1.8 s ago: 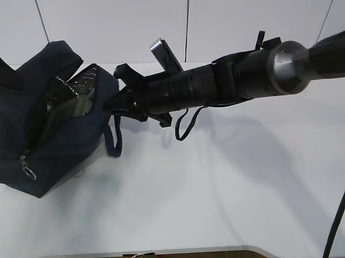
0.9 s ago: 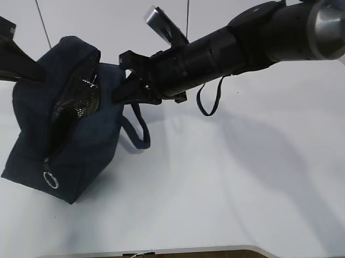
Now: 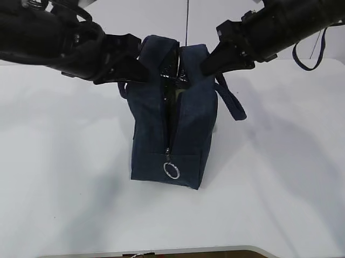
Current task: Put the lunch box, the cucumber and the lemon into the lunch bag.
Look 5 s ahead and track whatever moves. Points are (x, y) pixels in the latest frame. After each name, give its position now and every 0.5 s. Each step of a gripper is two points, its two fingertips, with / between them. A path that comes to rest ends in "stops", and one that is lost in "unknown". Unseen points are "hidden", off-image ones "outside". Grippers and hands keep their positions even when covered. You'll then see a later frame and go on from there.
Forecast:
robot's left gripper: (148, 74)/(149, 74) (155, 80)/(156, 80) (152, 78)/(153, 78) (152, 79)/(153, 79) (151, 80)/(152, 79) (151, 80)/(152, 79) (151, 80)/(152, 79) (151, 80)/(152, 79) (151, 80)/(152, 79) (151, 80)/(152, 80) (152, 83)/(153, 82)
robot's right gripper: (199, 73)/(199, 73) (190, 70)/(191, 70) (188, 71)/(188, 71) (182, 72)/(188, 72) (188, 68)/(198, 67) (211, 57)/(220, 54) (224, 126)/(233, 117) (223, 190)/(225, 169) (180, 197)/(184, 175) (171, 184)/(176, 167) (154, 186)/(159, 168)

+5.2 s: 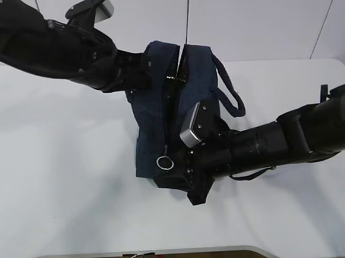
robot's left gripper: (152, 83)/(153, 83) (153, 84)/(153, 84) (153, 85)/(154, 85) (153, 85)/(154, 85) (153, 85)/(154, 85) (153, 86)/(154, 86) (153, 86)/(153, 86) (152, 86)/(153, 86) (152, 86)/(153, 86) (152, 86)/(153, 86) (140, 79)/(164, 80)
robot's right gripper: (152, 187)/(157, 170) (152, 189)/(157, 175) (149, 177)/(154, 166) (154, 170)/(154, 170) (163, 181)/(163, 181) (171, 180)/(171, 180) (173, 174)/(173, 174) (171, 149)/(171, 149) (174, 120)/(174, 120) (190, 105)/(190, 105) (190, 108)/(191, 108)

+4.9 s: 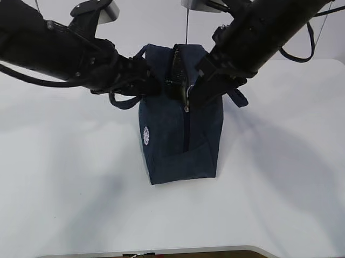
navy lunch bag: (181, 113) (179, 111) (177, 110) (176, 109) (176, 110) (176, 111) (176, 111) (175, 112) (174, 113) stops
robot's left gripper: (143, 87)/(164, 87) (136, 88)/(159, 98) (140, 113)/(160, 126) (142, 118)/(162, 134) (145, 125)/(162, 140) (156, 129)/(156, 129) (156, 129)/(156, 129) (156, 128)/(156, 128) (152, 137)/(152, 137) stops
robot's right gripper: (190, 105)/(190, 105) (186, 111)/(186, 111) (177, 106)/(177, 106) (177, 104)/(177, 104) (177, 104)/(177, 104) (177, 104)/(178, 104) (179, 88)/(179, 88) (176, 82)/(176, 82) (169, 58)/(169, 58) (175, 41)/(175, 41) (178, 41)/(178, 42)

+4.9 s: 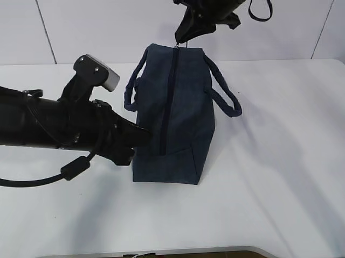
navy lunch bag: (174, 115) (166, 113) (159, 111) (138, 101) (128, 98) (135, 105) (137, 108) stops
robot's left gripper: (152, 137)/(152, 137) (152, 138)/(152, 138) (126, 128)/(126, 128) (77, 94)/(77, 94) (71, 93)/(71, 93) (78, 96)/(78, 96) (81, 97)/(81, 97) (69, 84)/(86, 93) (98, 37)/(117, 62) (165, 43)/(171, 72) (162, 84)/(162, 110)
robot's right gripper: (176, 41)/(176, 41) (185, 45)/(186, 45) (193, 48)/(193, 48) (188, 49)/(189, 49) (192, 57)/(192, 57) (204, 62)/(204, 62) (203, 83)/(203, 83) (200, 80)/(200, 80) (200, 85)/(200, 85) (200, 88)/(201, 88) (200, 88)/(201, 88)

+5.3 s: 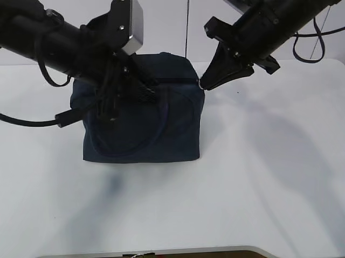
robot's left gripper: (160, 86)/(161, 95) (156, 91)/(156, 91) (155, 91)/(155, 92) (151, 91)/(151, 92) (148, 84)/(148, 85) (147, 83)/(147, 83) (147, 85)/(147, 85) (148, 89)/(148, 89) (148, 97)/(149, 108) (119, 92)/(117, 115) (30, 67)/(35, 92)
robot's right gripper: (200, 88)/(201, 88) (206, 71)/(206, 71) (213, 80)/(213, 80) (220, 90)/(220, 90) (216, 101)/(216, 101) (205, 113)/(205, 113) (202, 114)/(204, 114) (196, 101)/(208, 100) (208, 64)/(220, 58) (209, 47)/(221, 40) (217, 21)/(230, 14)

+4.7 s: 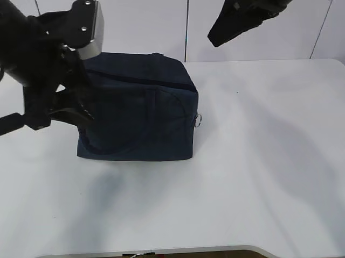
robot's left gripper: (96, 98)/(94, 120) outside outside outside stops
robot's right gripper: (209, 43)/(222, 36) (225, 8)/(239, 0) outside (334, 7)/outside outside stops

